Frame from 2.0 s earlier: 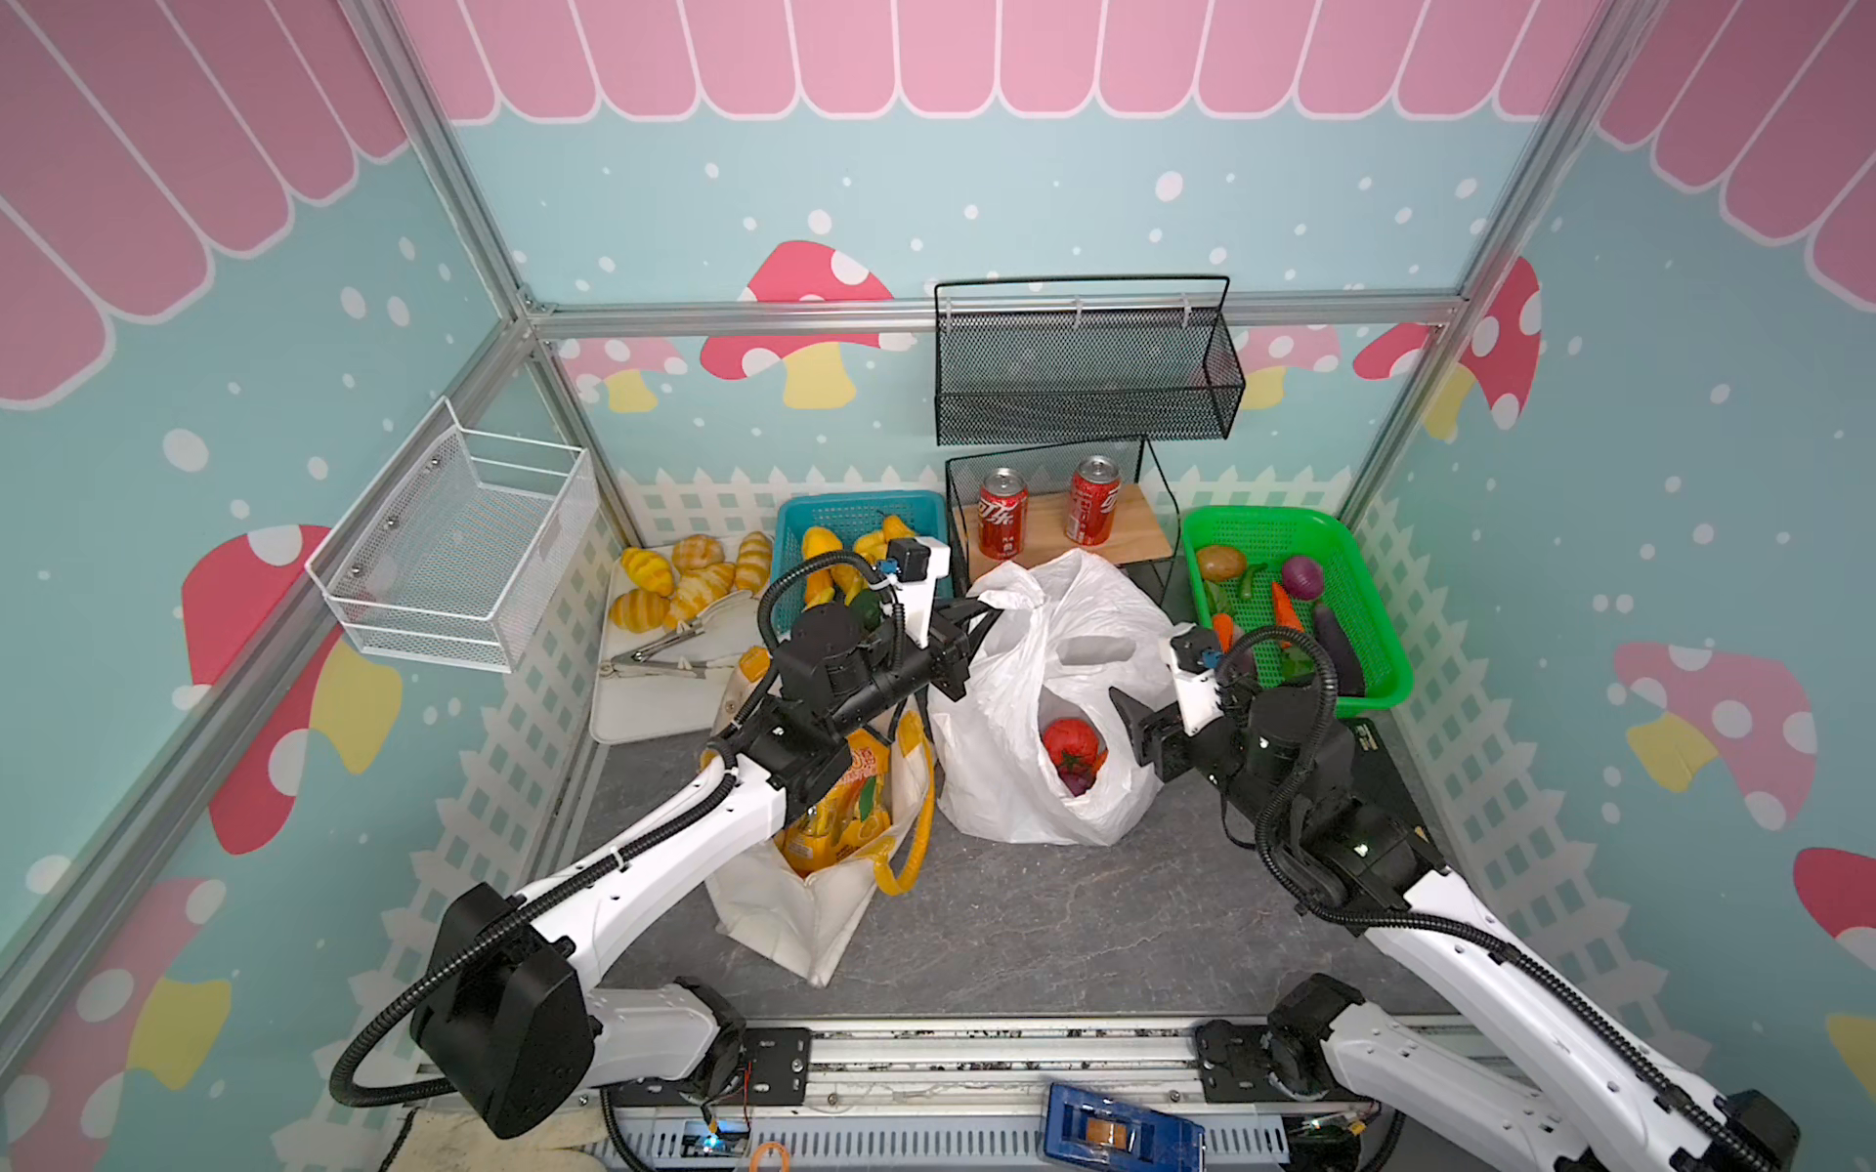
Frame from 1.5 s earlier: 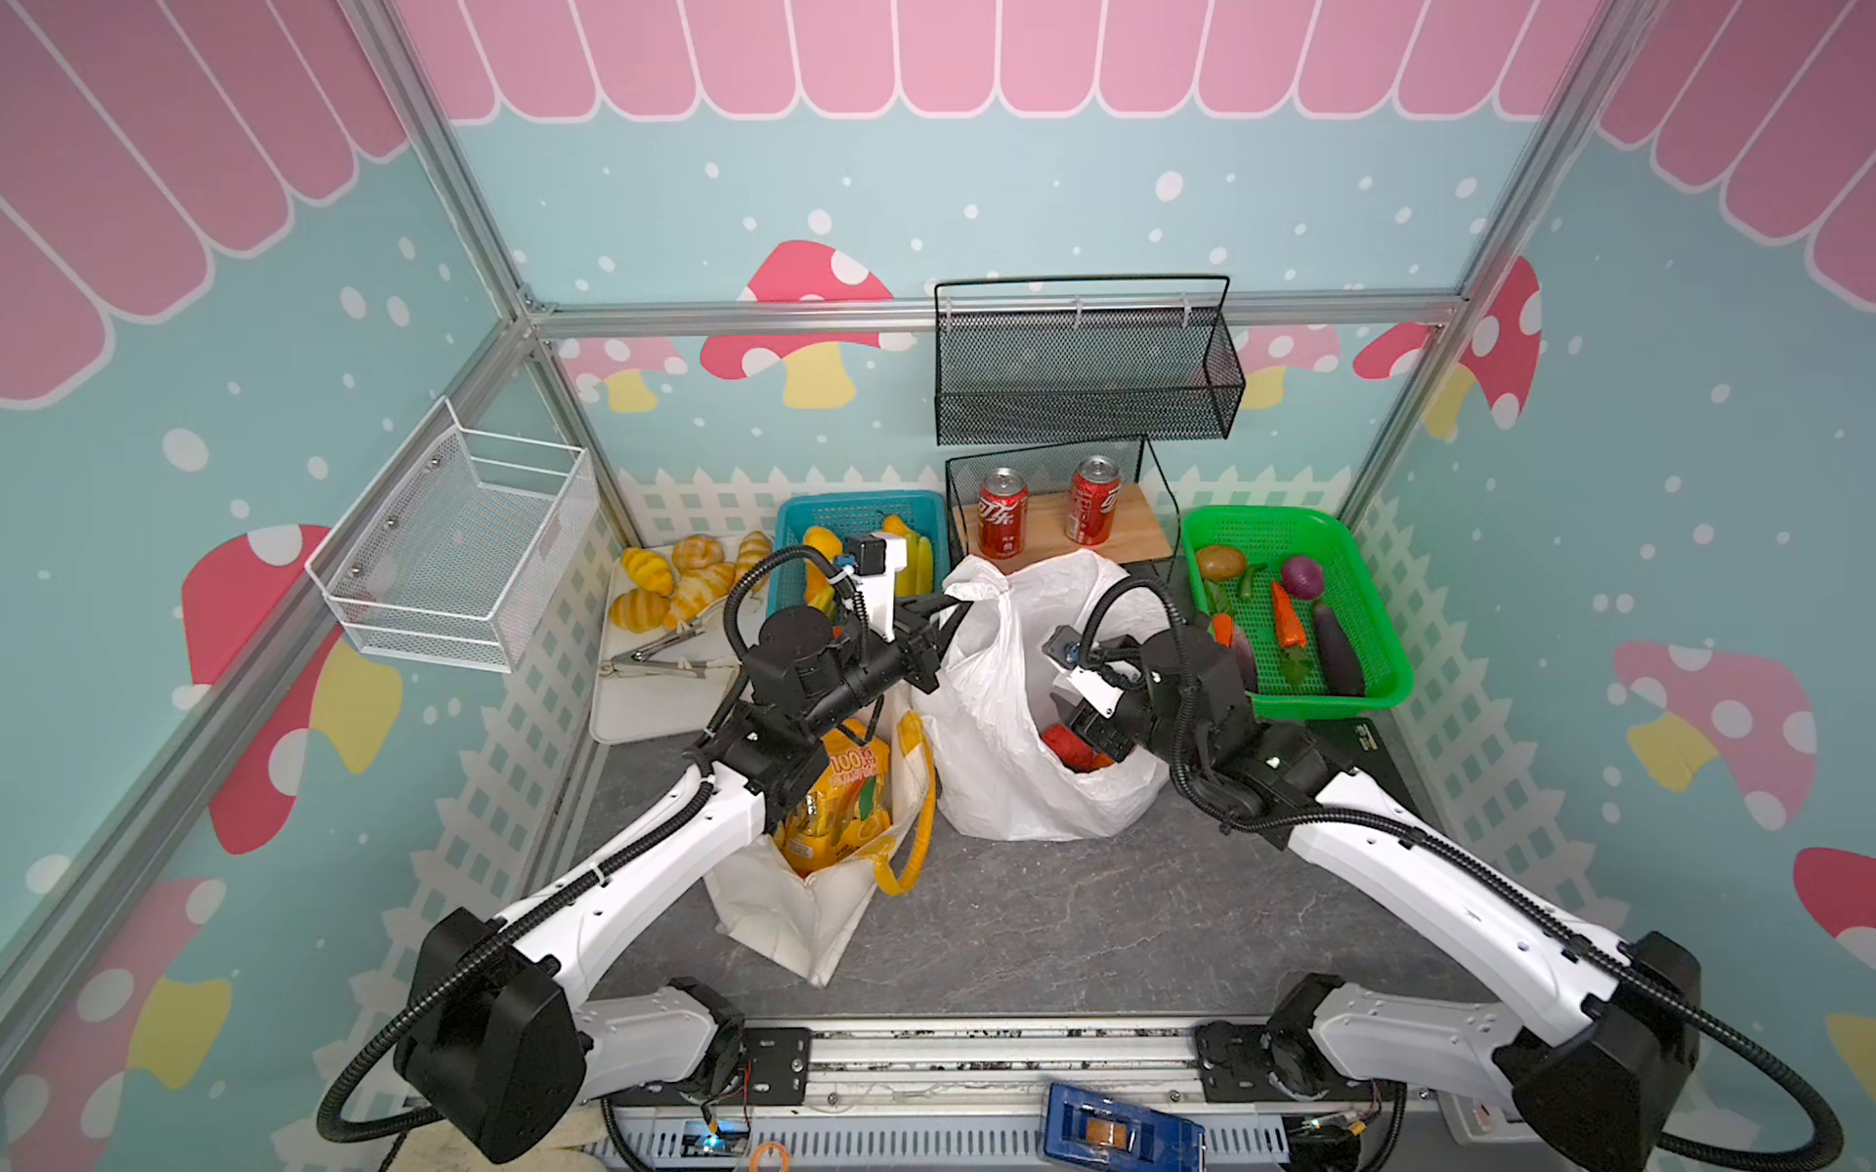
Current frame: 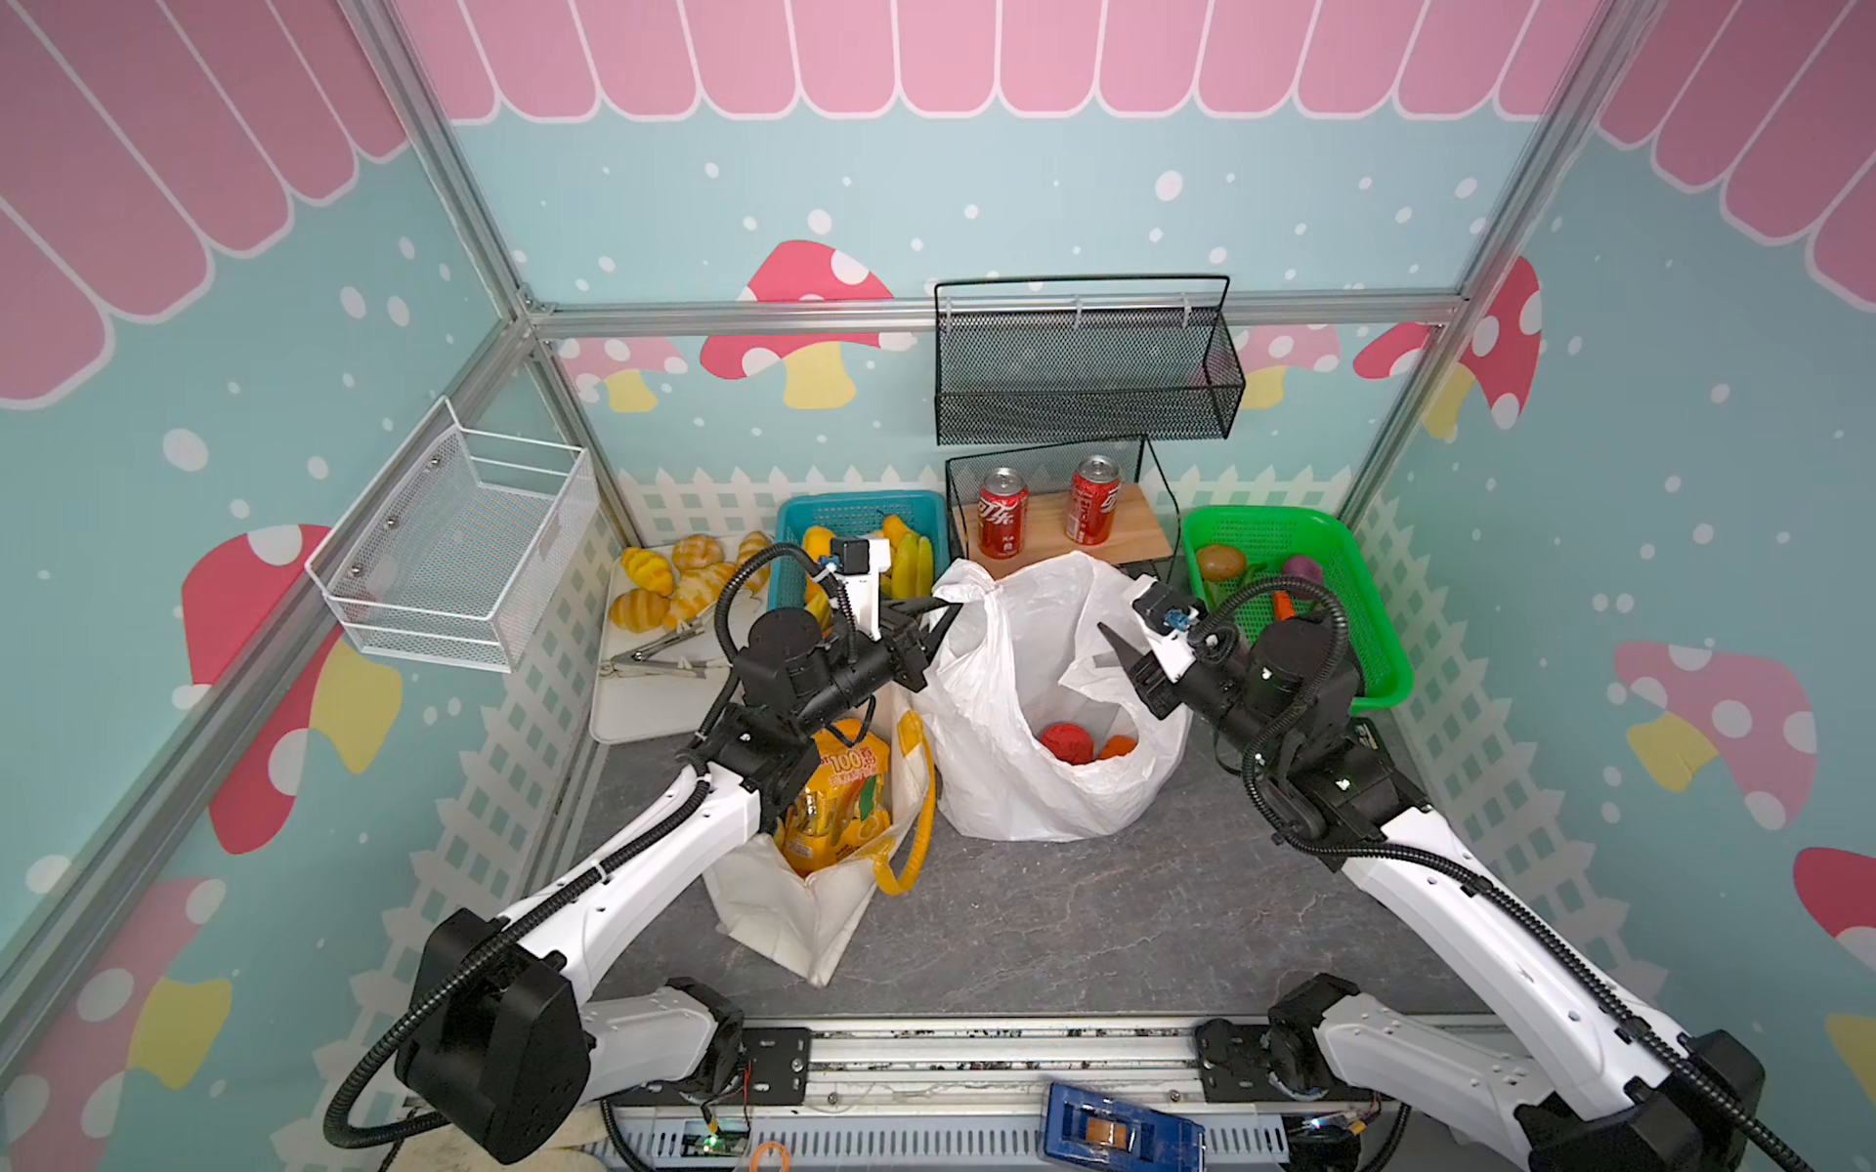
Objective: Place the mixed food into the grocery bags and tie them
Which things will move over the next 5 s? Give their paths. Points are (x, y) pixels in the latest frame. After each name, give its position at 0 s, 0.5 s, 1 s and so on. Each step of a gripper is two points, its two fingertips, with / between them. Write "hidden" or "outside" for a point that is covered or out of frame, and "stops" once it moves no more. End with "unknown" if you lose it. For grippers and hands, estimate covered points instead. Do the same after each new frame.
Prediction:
robot's left gripper: (959, 599)/(960, 600) (960, 600)/(961, 601) (954, 601)/(956, 602) (847, 611)/(907, 610) (1060, 686)/(1095, 718) (1075, 673)/(1117, 679) (1110, 651)/(1136, 650) (1129, 635)/(1131, 635) (1112, 625)/(1113, 625) (1141, 582)/(1142, 583) (1146, 599)/(1147, 600)
robot's right gripper: (1099, 626)/(1135, 592) (1123, 640)/(1176, 588) (1150, 634)/(1163, 624) (1156, 618)/(1157, 617) (1148, 626)/(1149, 625) (1151, 624)/(1152, 624) (1150, 624)/(1151, 623) (1155, 621)/(1156, 621) (1157, 615)/(1199, 600) (1173, 625)/(1226, 575) (1127, 648)/(1165, 580)

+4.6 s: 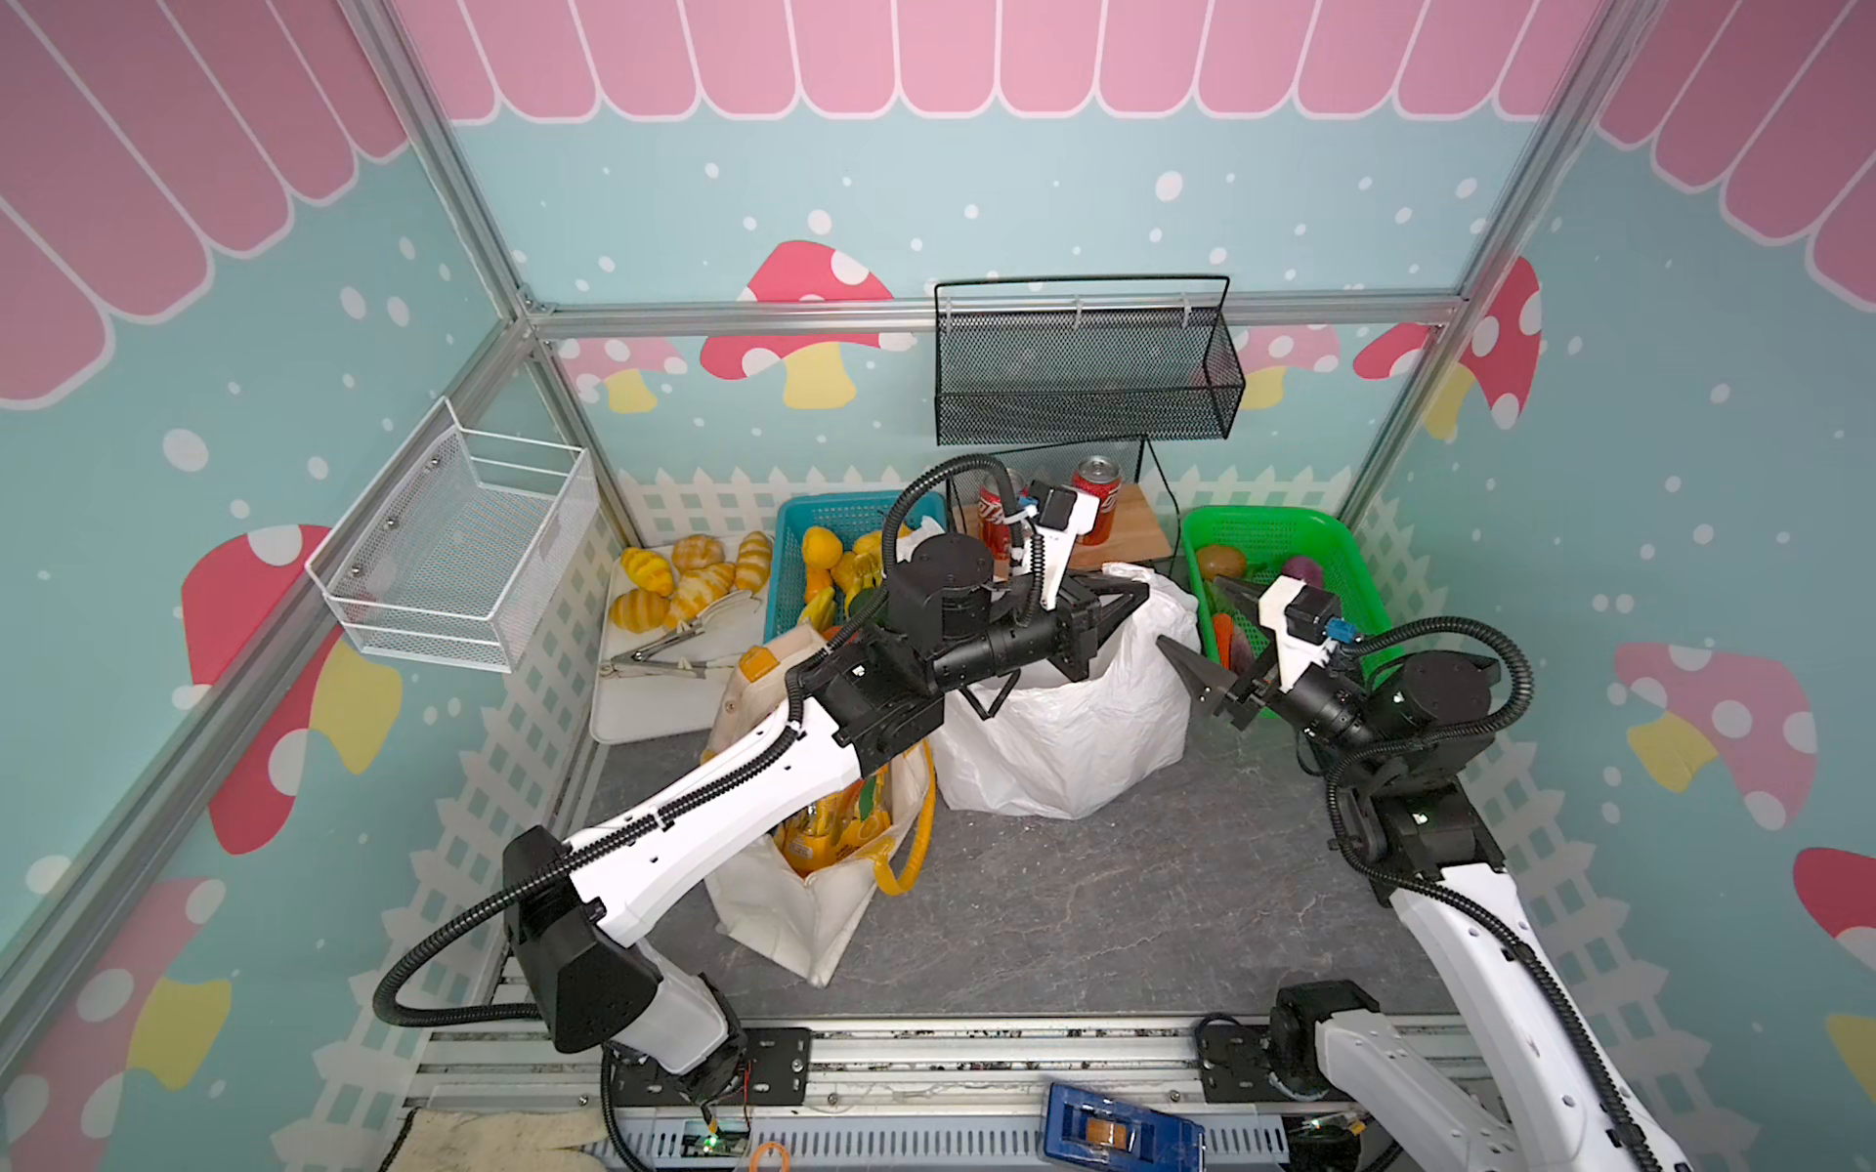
white plastic bag: (1061, 689) (1063, 680) (1061, 681) (1066, 684) (1090, 675) (1102, 678) stops
robot's left gripper: (1144, 589)/(1146, 590) (1146, 600)/(1148, 601) (1020, 575)/(1066, 596) (961, 535)/(1019, 547) (1012, 518)/(1015, 519) (1010, 554)/(1011, 555) (1036, 582)/(1036, 582) (1035, 579)/(1036, 580) (1035, 582)/(1036, 583) (1035, 587)/(1036, 588) (998, 587)/(1026, 606)
robot's right gripper: (1160, 636)/(1212, 579) (1125, 641)/(1155, 582) (1145, 631)/(1146, 630) (1154, 633)/(1155, 631) (1186, 616)/(1187, 615) (1241, 610)/(1242, 610) (1242, 578)/(1278, 570) (1188, 543)/(1262, 498) (1046, 691)/(1080, 623) (1039, 673)/(1043, 664) (1046, 673)/(1047, 672)

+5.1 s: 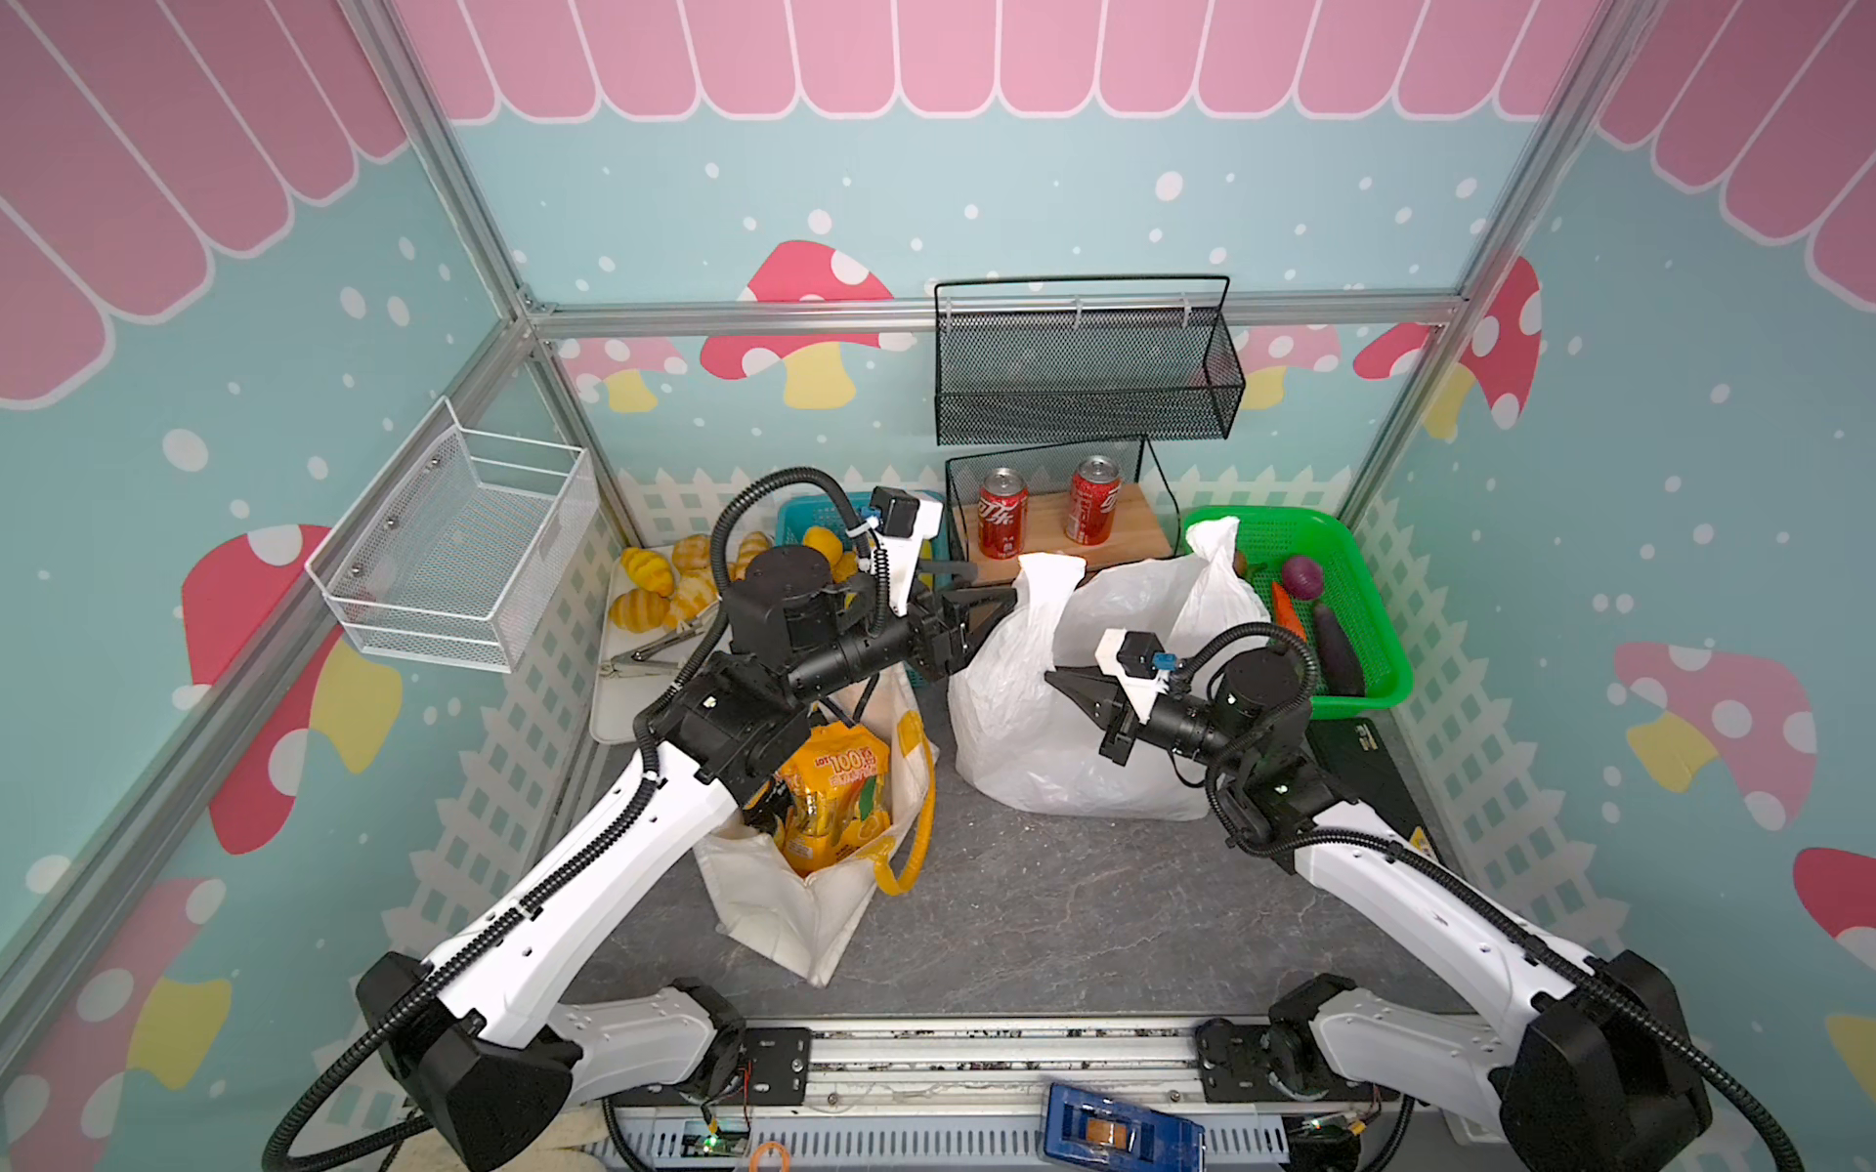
robot's left gripper: (978, 570)/(1015, 596) (1023, 521)/(1064, 573) (1074, 566)/(1074, 567) (1078, 579)/(1080, 580) (1085, 582)/(1086, 583) (1082, 593)/(1083, 593) (1084, 583)/(1085, 584) (1073, 602)/(1074, 603) (1064, 590)/(1065, 590) (1026, 560)/(1028, 560) (1005, 556)/(1006, 556)
robot's right gripper: (1046, 673)/(1047, 672) (1048, 674)/(1049, 672) (1064, 662)/(1077, 645) (1023, 687)/(1081, 621) (1001, 628)/(1068, 590) (1026, 665)/(1054, 651) (1013, 611)/(1071, 587) (1022, 628)/(1046, 620) (1012, 649)/(1051, 636) (1002, 657)/(1063, 614) (1035, 649)/(1089, 577)

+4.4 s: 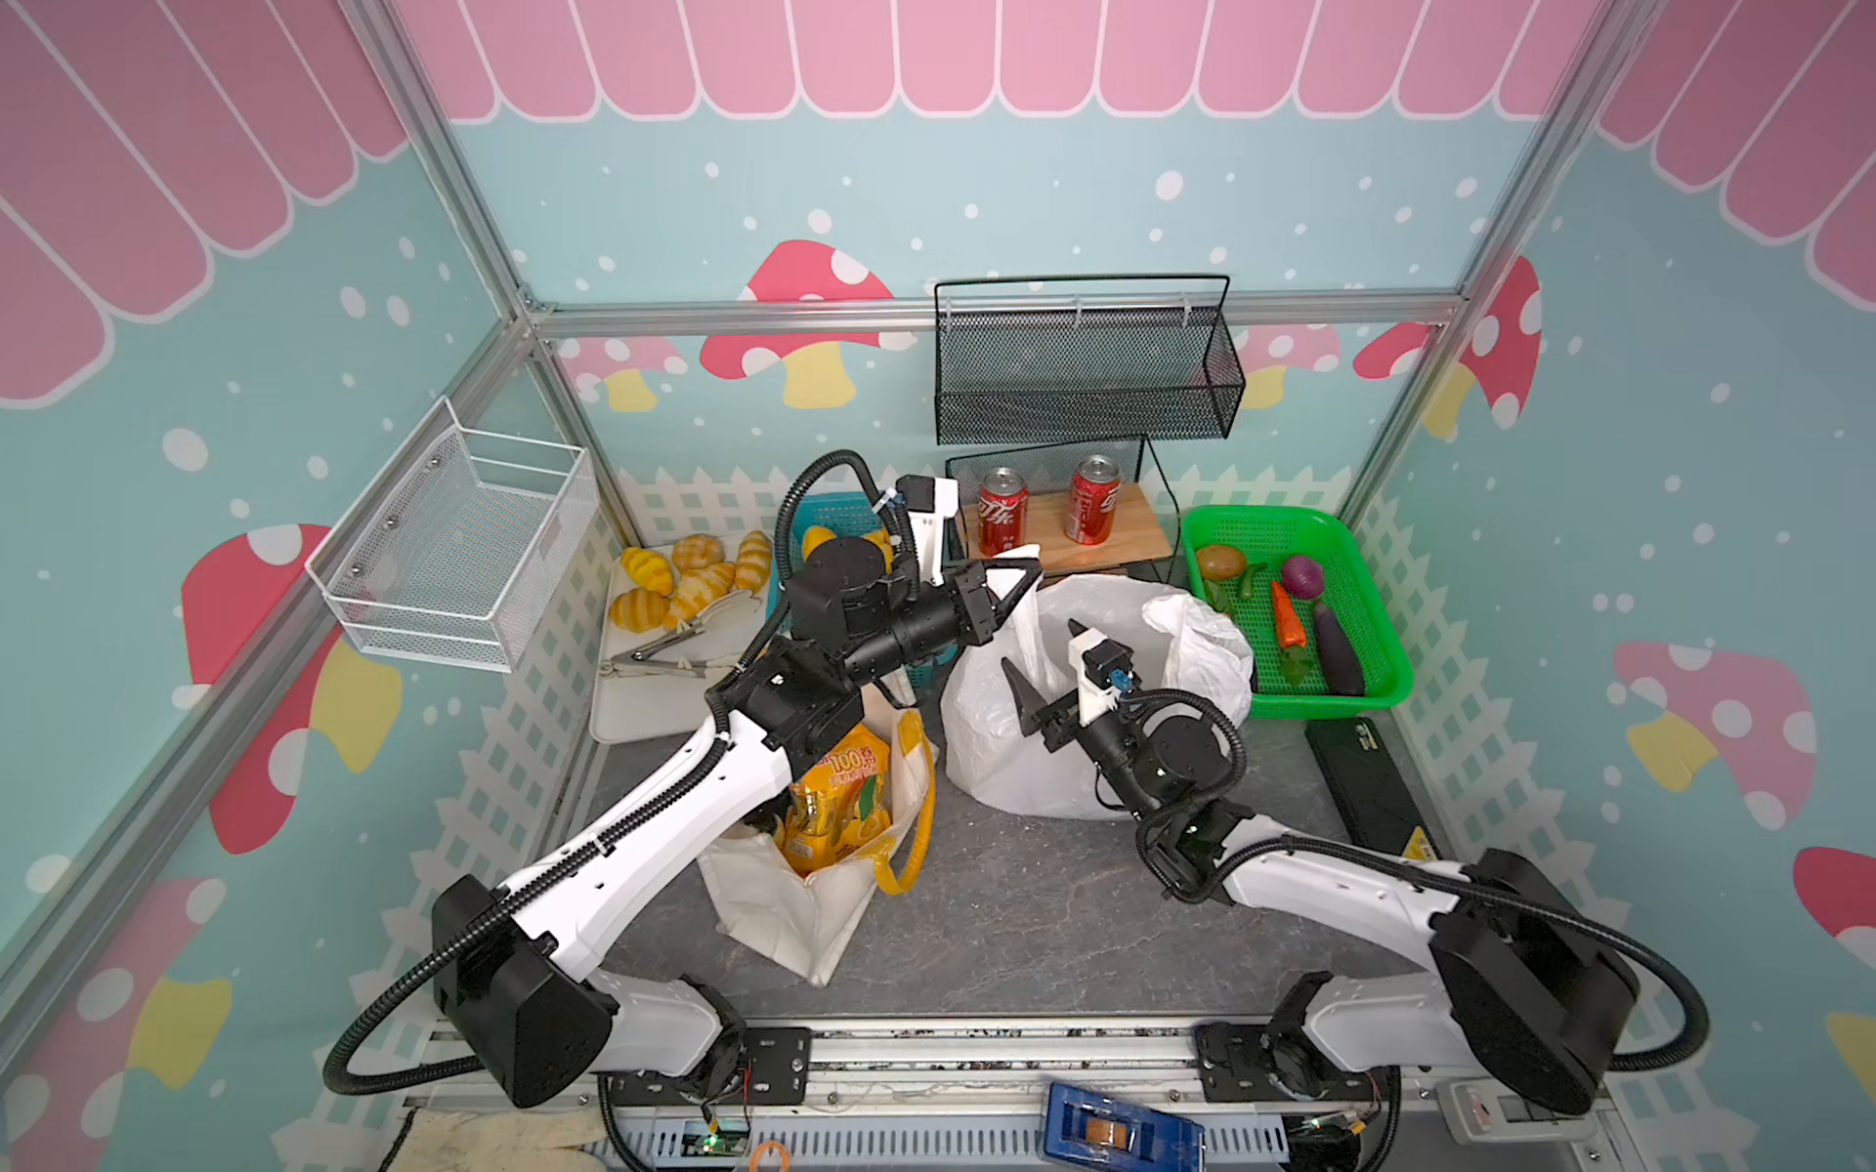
robot's left gripper: (1036, 566)/(1038, 566) (1007, 555)/(1008, 555) (1001, 558)/(1003, 558) (992, 558)/(997, 558) (911, 597)/(952, 615) (1107, 618)/(1140, 672) (1143, 591)/(1164, 627) (1159, 609)/(1159, 611) (1158, 613)/(1159, 614) (1157, 624)/(1157, 625) (1173, 607)/(1173, 608)
robot's right gripper: (1005, 660)/(1066, 624) (1013, 650)/(1065, 580) (1135, 650)/(1195, 590) (1146, 673)/(1162, 659) (1161, 642)/(1162, 641) (1167, 646)/(1168, 645) (1166, 649)/(1167, 648) (1178, 647)/(1201, 628) (1168, 669)/(1232, 611) (1145, 669)/(1153, 658) (1140, 668)/(1201, 611)

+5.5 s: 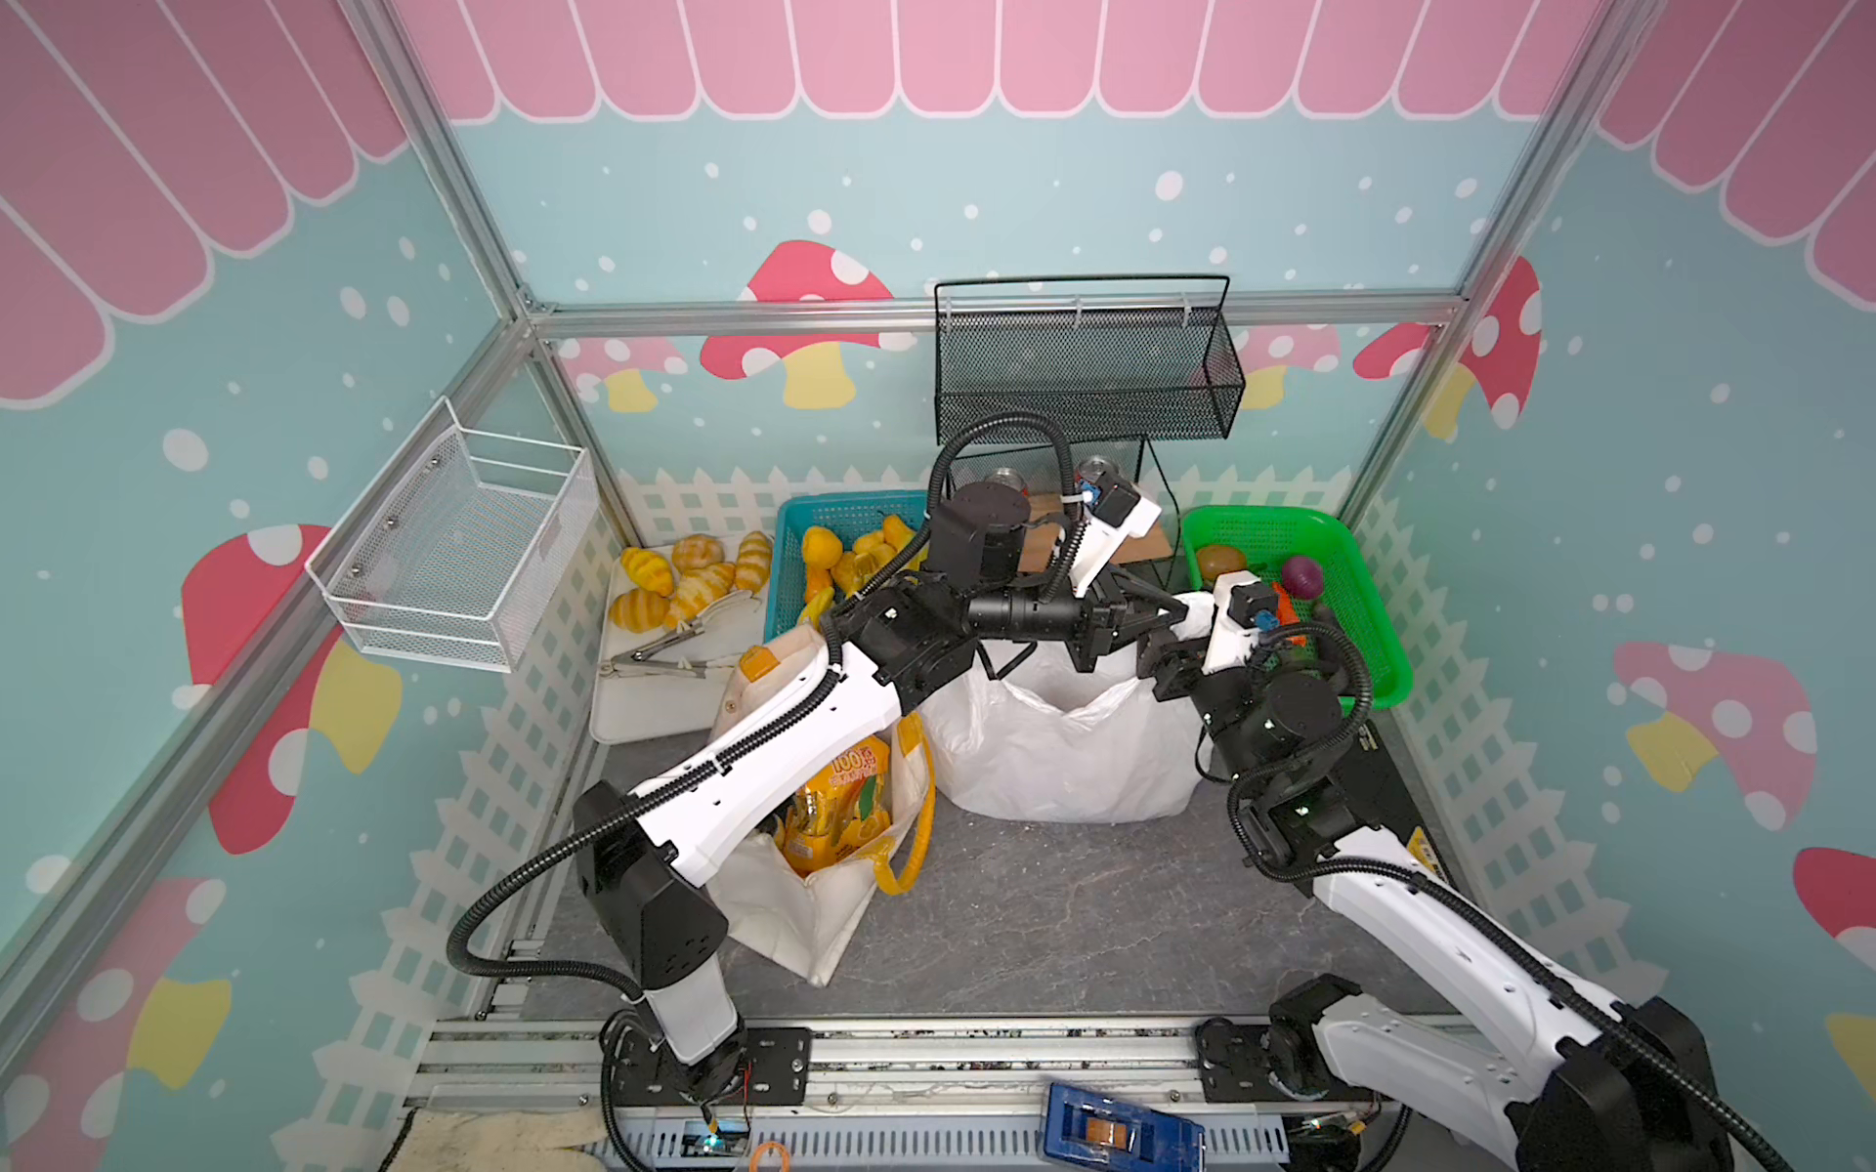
robot's left gripper: (1184, 611)/(1185, 613) (1170, 600)/(1171, 601) (1157, 583)/(1158, 584) (1159, 585)/(1160, 586) (1132, 583)/(1155, 609) (950, 614)/(990, 659) (961, 574)/(991, 616) (989, 564)/(1006, 601) (1022, 600)/(1023, 603) (1109, 648)/(1109, 650) (1120, 648)/(1117, 664)
robot's right gripper: (1141, 599)/(1200, 589) (1135, 650)/(1194, 639) (1136, 641)/(1199, 583) (1144, 643)/(1151, 617) (1156, 624)/(1157, 623) stops

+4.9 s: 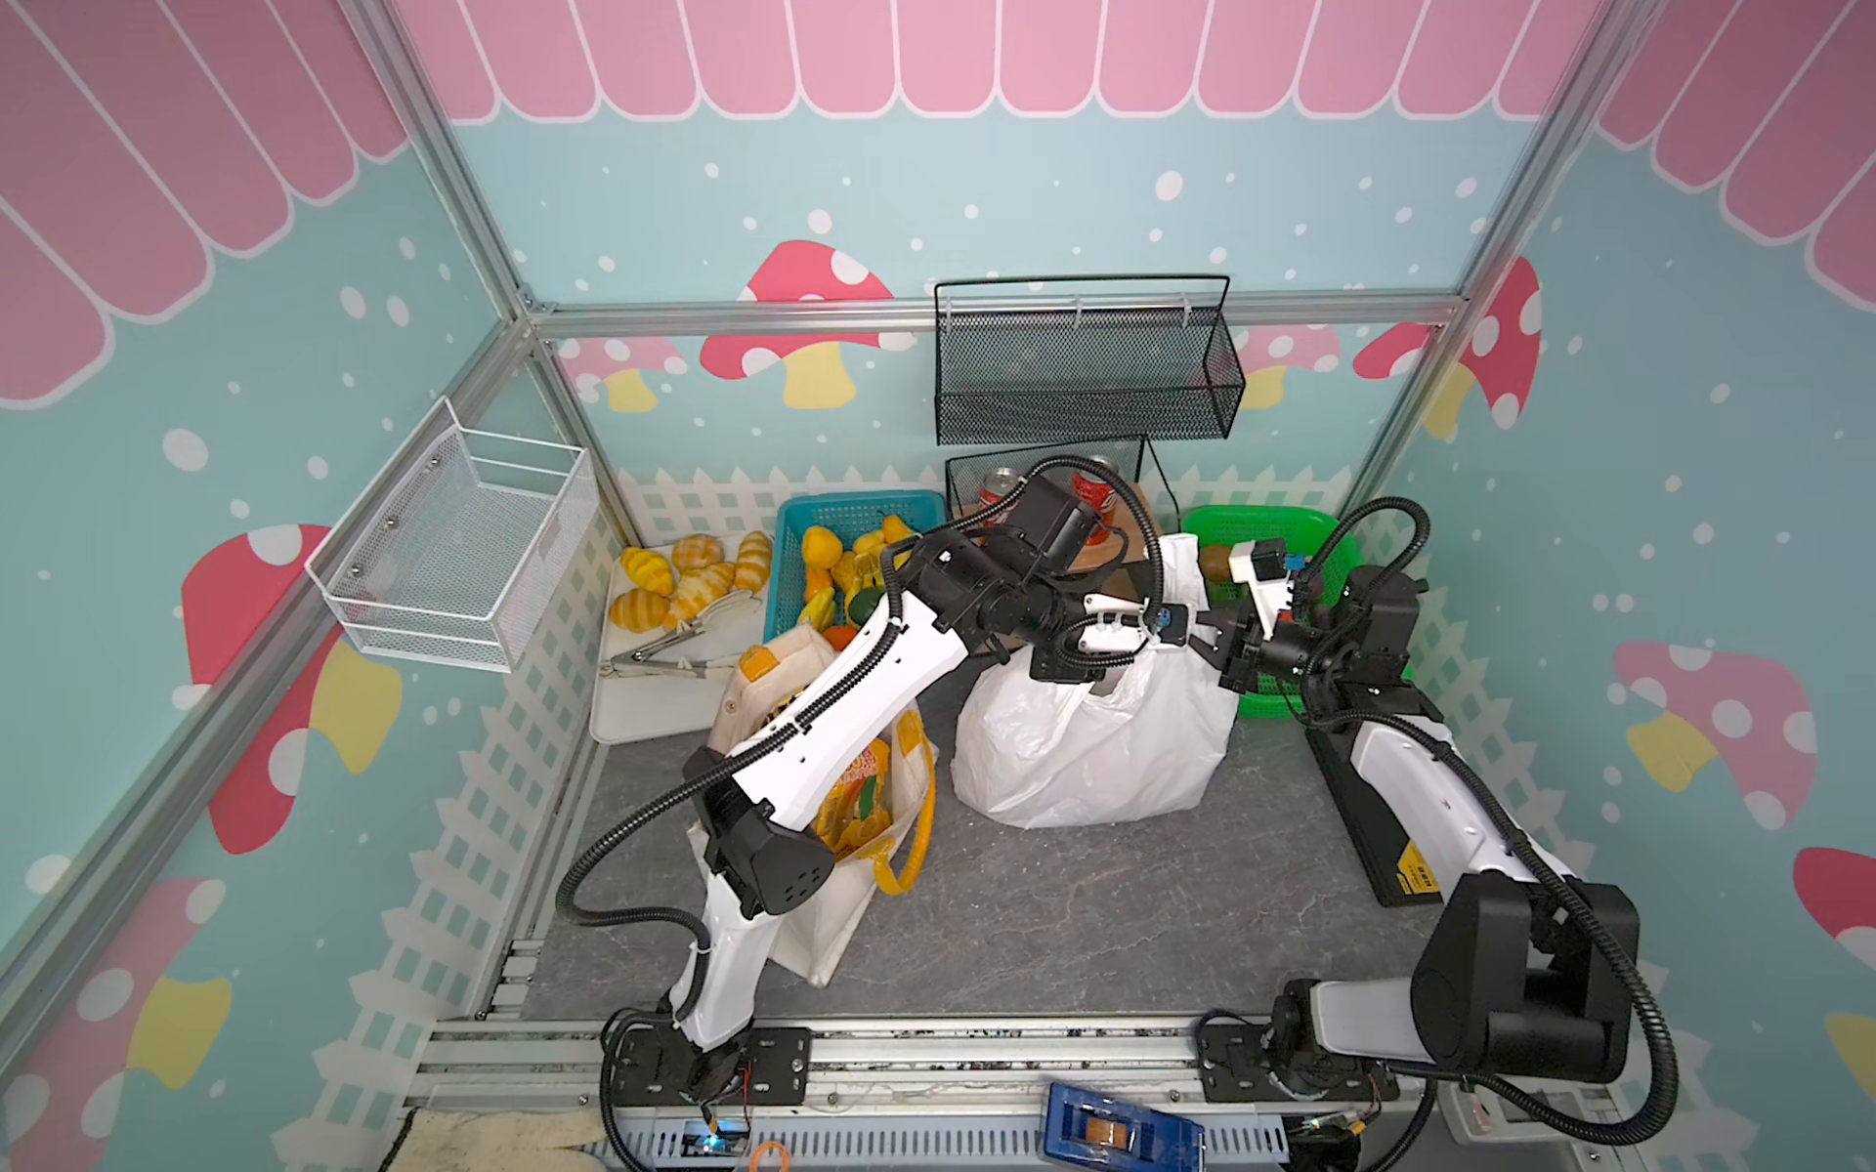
robot's left gripper: (1121, 651)/(1120, 657) (1104, 636)/(1101, 679) (1078, 617)/(1087, 675) (1059, 604)/(1078, 663) (1044, 582)/(1069, 645) (1046, 591)/(1067, 644) (1088, 626)/(1089, 629) (1108, 653)/(1108, 655) (1105, 640)/(1105, 642) stops
robot's right gripper: (1164, 616)/(1164, 615) (1165, 614)/(1166, 613) (1165, 614)/(1165, 613) (1163, 614)/(1164, 613) (1163, 614)/(1164, 613) (1163, 615)/(1164, 614) (1158, 617)/(1159, 616) (1156, 624)/(1156, 623) (1148, 644)/(1159, 610) (1144, 618)/(1163, 566) (1130, 623)/(1137, 587)

